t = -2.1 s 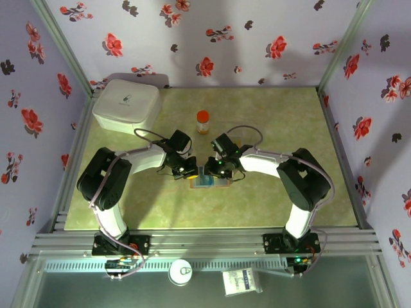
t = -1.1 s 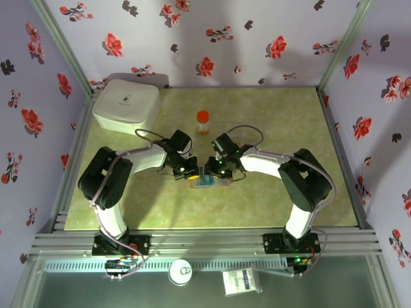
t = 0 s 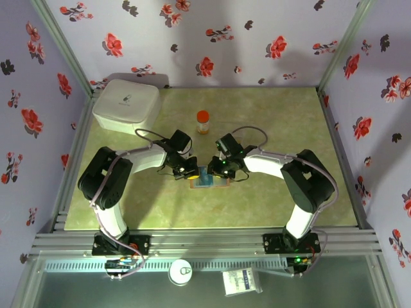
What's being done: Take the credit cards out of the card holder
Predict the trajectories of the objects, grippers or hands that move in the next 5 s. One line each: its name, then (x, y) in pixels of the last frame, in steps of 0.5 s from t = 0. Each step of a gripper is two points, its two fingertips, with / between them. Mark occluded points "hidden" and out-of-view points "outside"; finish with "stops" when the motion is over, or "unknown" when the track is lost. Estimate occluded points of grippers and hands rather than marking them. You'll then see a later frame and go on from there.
first blue credit card: (206, 176) (206, 176) (206, 176) (206, 176) (209, 173) (213, 170) (219, 162) (227, 149) (231, 136) (232, 128) (233, 132)
robot's left gripper: (197, 174)/(197, 174) (197, 174)/(197, 174) (197, 174)/(197, 174) (197, 174)/(197, 174) (197, 174)/(197, 174) (197, 174)/(197, 174) (197, 168)/(197, 168) (183, 151)/(183, 151) (169, 141)/(175, 140) (163, 138)/(171, 138) (166, 140)/(175, 139)
robot's right gripper: (208, 173)/(212, 174) (208, 174)/(212, 175) (207, 174)/(210, 175) (207, 174)/(209, 175) (210, 172)/(210, 172) (216, 170)/(216, 170) (222, 160)/(222, 160) (226, 149)/(226, 149) (231, 132)/(231, 132) (232, 123)/(232, 123) (232, 130)/(232, 130)

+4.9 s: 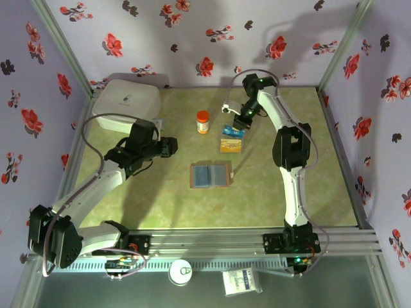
robot's left gripper: (165, 140)/(174, 140) (168, 139)/(176, 139) (166, 141)/(176, 141) (167, 142)/(177, 141) (173, 144)/(181, 142) (182, 147)/(189, 146) (189, 157)/(193, 156) (192, 168)/(192, 168) (192, 173)/(192, 173) stops
robot's right gripper: (233, 128)/(233, 128) (230, 134)/(230, 134) (229, 136)/(229, 133) (230, 128)/(231, 125) (231, 127)/(233, 126) (217, 143)/(218, 143) (205, 156)/(207, 157) (203, 162)/(207, 163) (201, 166)/(205, 167) (200, 172)/(203, 173) (200, 175)/(204, 176)

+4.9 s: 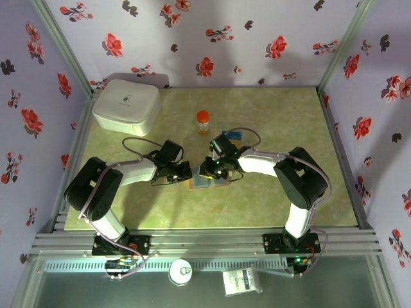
robot's left gripper: (191, 174)/(191, 174) (189, 174)/(189, 174) (185, 171)/(185, 171) (191, 165)/(195, 164) (196, 169)/(201, 167) (197, 172)/(202, 169) (199, 170)/(203, 168) (208, 165)/(210, 163) (217, 167)/(219, 166) (221, 158)/(225, 157) (212, 161)/(216, 159)
robot's right gripper: (199, 174)/(203, 175) (203, 175)/(206, 176) (203, 174)/(206, 175) (204, 173)/(207, 175) (205, 172)/(207, 174) (205, 172)/(208, 174) (206, 170)/(209, 172) (218, 161)/(220, 162) (227, 164)/(230, 165) (229, 165)/(232, 167) (226, 167)/(229, 168)

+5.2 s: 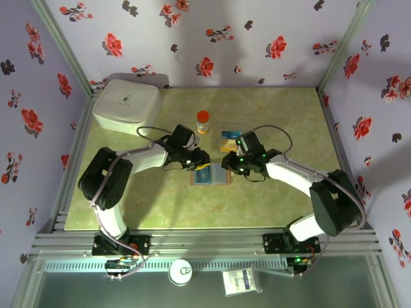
robot's left gripper: (206, 163)/(210, 161) (195, 166)/(198, 164) (197, 168)/(197, 167) (196, 170)/(196, 170) stops
robot's right gripper: (221, 165)/(225, 167) (207, 167)/(211, 168) (207, 169)/(211, 170) (204, 169)/(207, 171) (204, 170)/(207, 172) (207, 170)/(210, 171) (203, 168)/(207, 169) (203, 170)/(207, 171) (203, 171)/(207, 172) (204, 171)/(209, 172) (206, 170)/(210, 171)

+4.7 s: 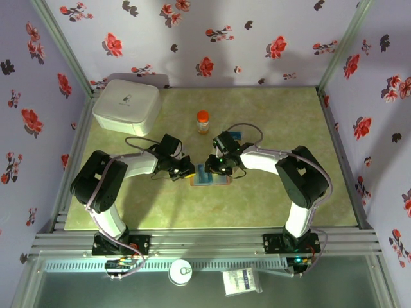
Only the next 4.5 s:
second blue credit card: (205, 174) (207, 174) (207, 174) (207, 174) (207, 174) (206, 174) (206, 173) (208, 172) (213, 167) (219, 155)
robot's right gripper: (205, 170)/(210, 171) (206, 171)/(211, 171) (206, 170)/(210, 170) (208, 171)/(212, 171) (208, 172)/(213, 173) (206, 172)/(210, 173) (207, 171)/(209, 172) (209, 171)/(210, 172) (216, 168)/(216, 168) (219, 154)/(219, 154)

